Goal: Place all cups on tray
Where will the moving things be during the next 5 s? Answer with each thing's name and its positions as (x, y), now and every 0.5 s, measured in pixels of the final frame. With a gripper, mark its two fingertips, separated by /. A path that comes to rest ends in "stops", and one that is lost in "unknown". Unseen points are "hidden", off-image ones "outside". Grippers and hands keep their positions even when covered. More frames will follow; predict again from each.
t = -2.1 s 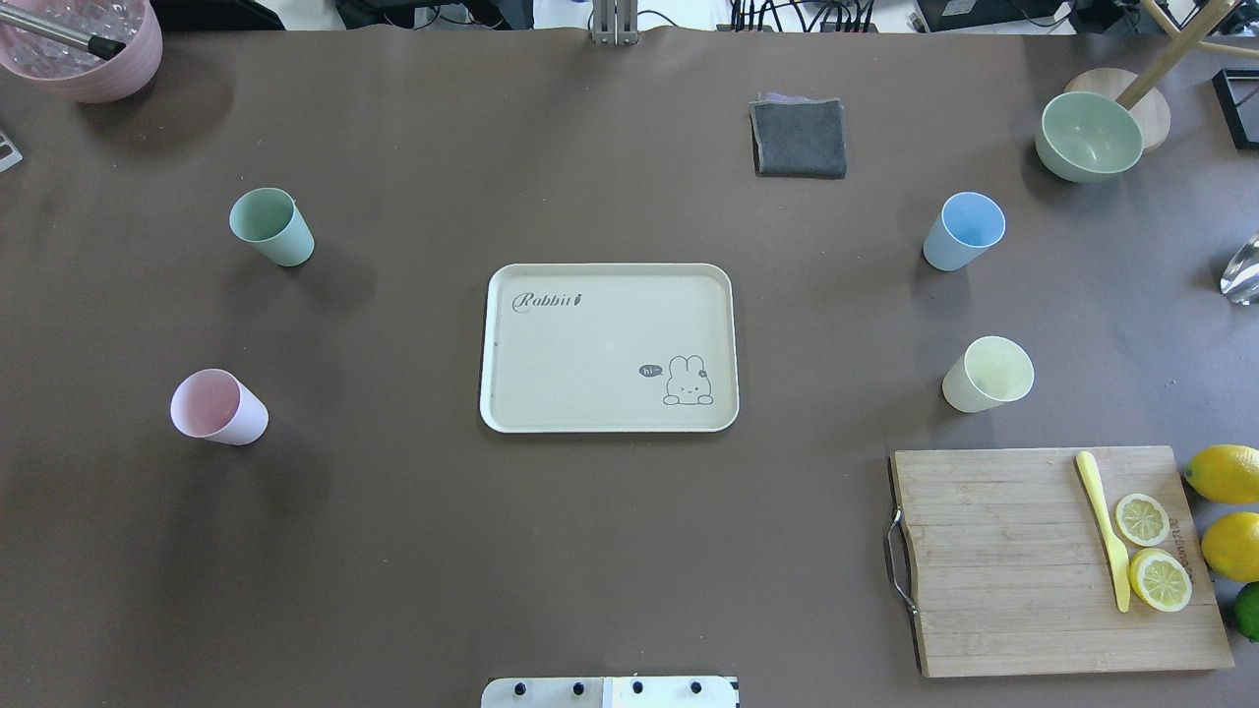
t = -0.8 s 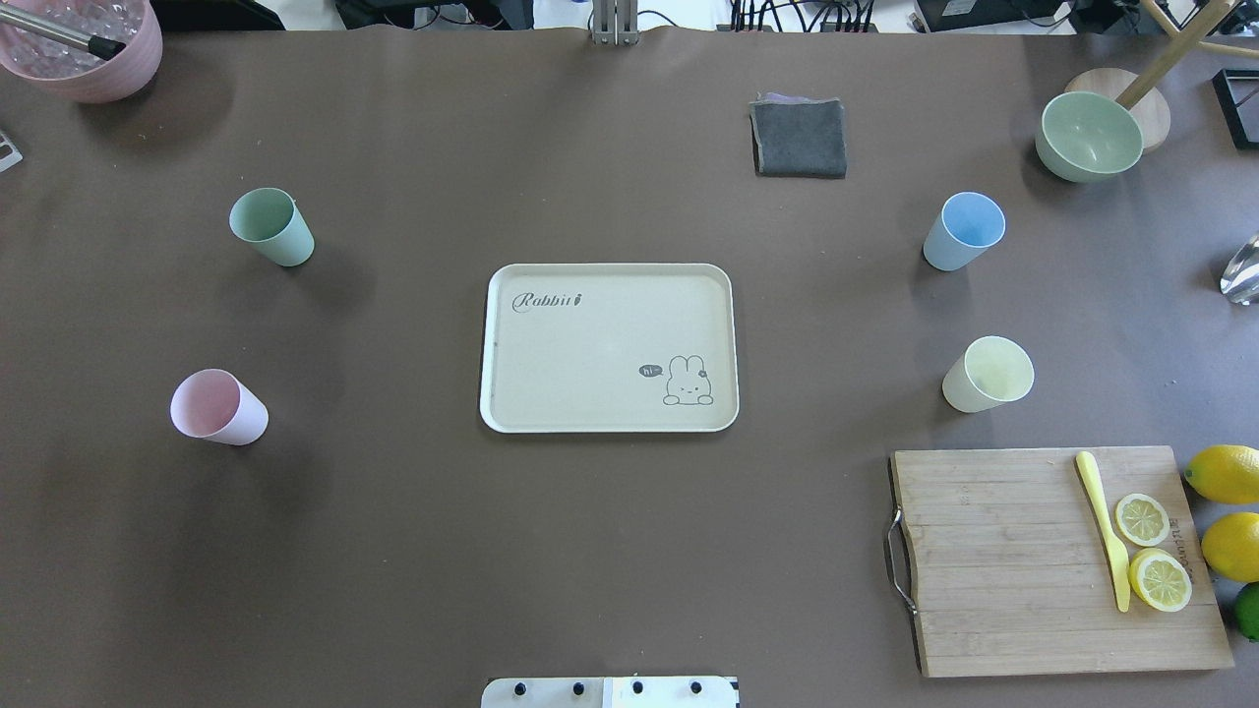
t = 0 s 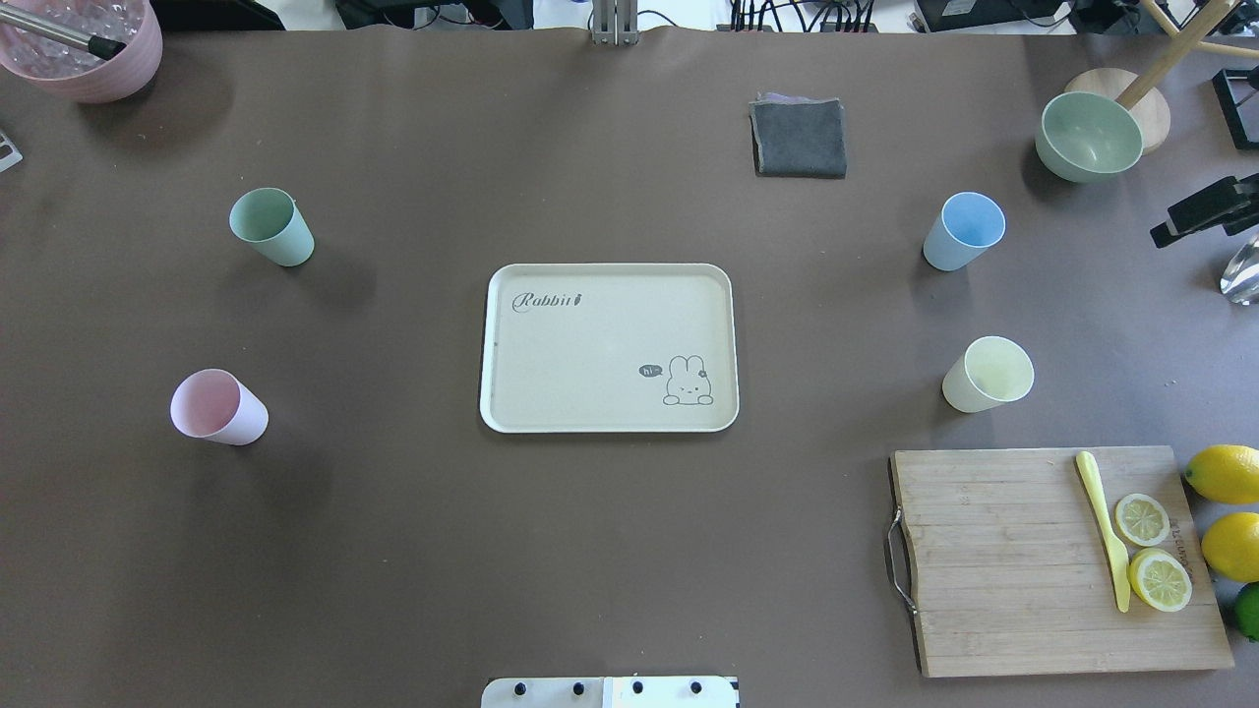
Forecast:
pale yellow cup: (988, 374) (988, 374) (988, 374) (988, 374) (942, 357) (840, 339) (737, 341) (708, 362) (695, 358) stops
pink cup: (218, 407) (218, 407) (218, 407) (218, 407) (218, 407) (218, 407) (220, 407) (242, 406) (335, 366) (461, 366) (512, 372)
robot's left gripper: outside outside/(81, 321) (49, 353)/(131, 350) (54, 360)/(136, 358) (73, 393)/(147, 393) (116, 402)/(179, 404) (151, 401)/(197, 403) (206, 408)/(217, 408) (288, 370)/(290, 370) (438, 366)/(440, 366) (496, 372)/(497, 371)
robot's right gripper: (1148, 239)/(1215, 227) (1060, 282)/(1127, 274) (1012, 340)/(1073, 328) (997, 363)/(1048, 350) (974, 354)/(982, 352) (857, 330)/(859, 330) (755, 337)/(757, 337) (734, 359)/(737, 359) (721, 357)/(723, 357) (733, 307)/(776, 309) (852, 254)/(920, 255)

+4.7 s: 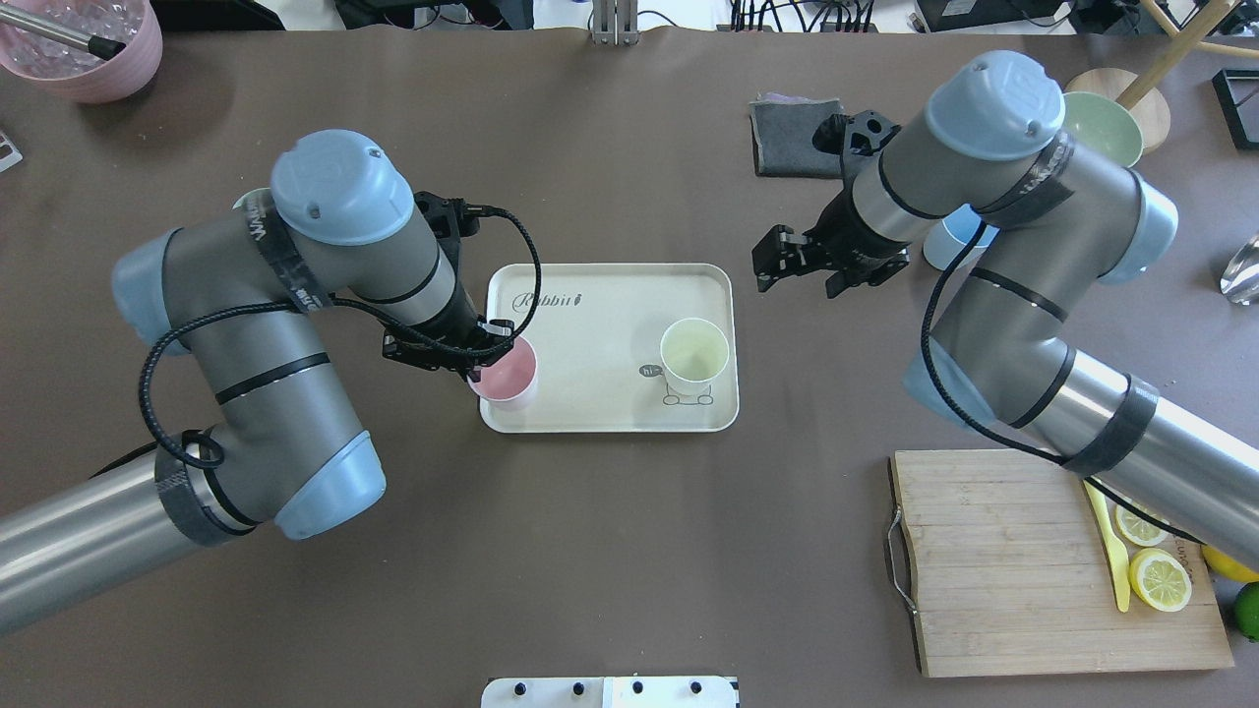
blue cup: (964, 230) (964, 230) (964, 230) (965, 231) (938, 227) (850, 230) (739, 261) (705, 291) stops
green cup: (271, 226) (271, 226) (271, 226) (271, 226) (271, 226) (271, 226) (271, 226) (278, 227) (347, 219) (464, 248) (519, 279)
robot's left gripper: (469, 371)/(471, 371) (499, 372)/(500, 372) (472, 364)/(525, 360) (430, 319)/(506, 311) (295, 254)/(372, 257) (165, 211)/(241, 222) (190, 207)/(259, 214) (229, 225)/(256, 228) (315, 217)/(317, 217) (446, 248)/(448, 247) (500, 289)/(503, 288)
robot's right gripper: (760, 287)/(818, 291) (902, 238)/(969, 238) (982, 215)/(1047, 215) (980, 234)/(1032, 234) (978, 238)/(988, 238) (866, 226)/(869, 226) (759, 269)/(761, 270) (726, 304)/(728, 304) (703, 296)/(734, 300) (722, 254)/(792, 266) (763, 242)/(831, 256)

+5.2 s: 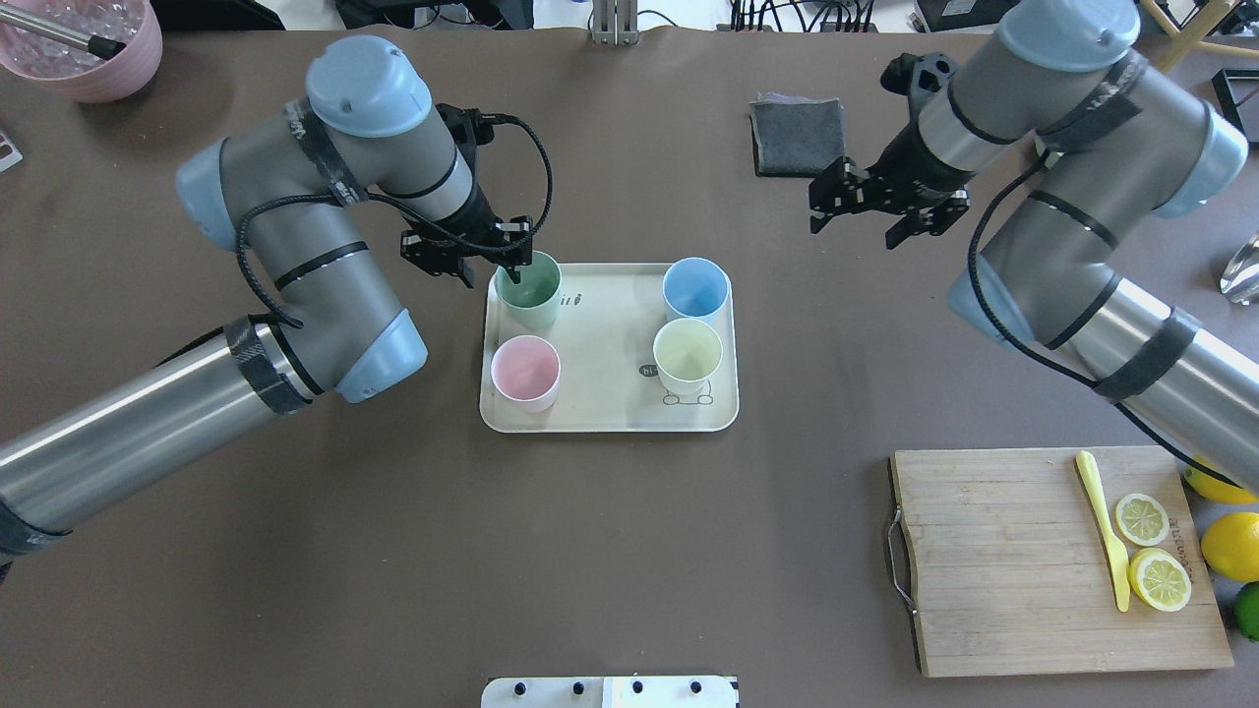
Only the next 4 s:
robot's left gripper: (473, 280)/(509, 277) (267, 215)/(344, 220) outside/(56, 204) outside outside outside outside outside outside
robot's right gripper: (806, 230)/(875, 243) (949, 210)/(1017, 216) (1088, 211)/(1157, 209) (1194, 225)/outside (1217, 237)/outside (1225, 240)/outside stops

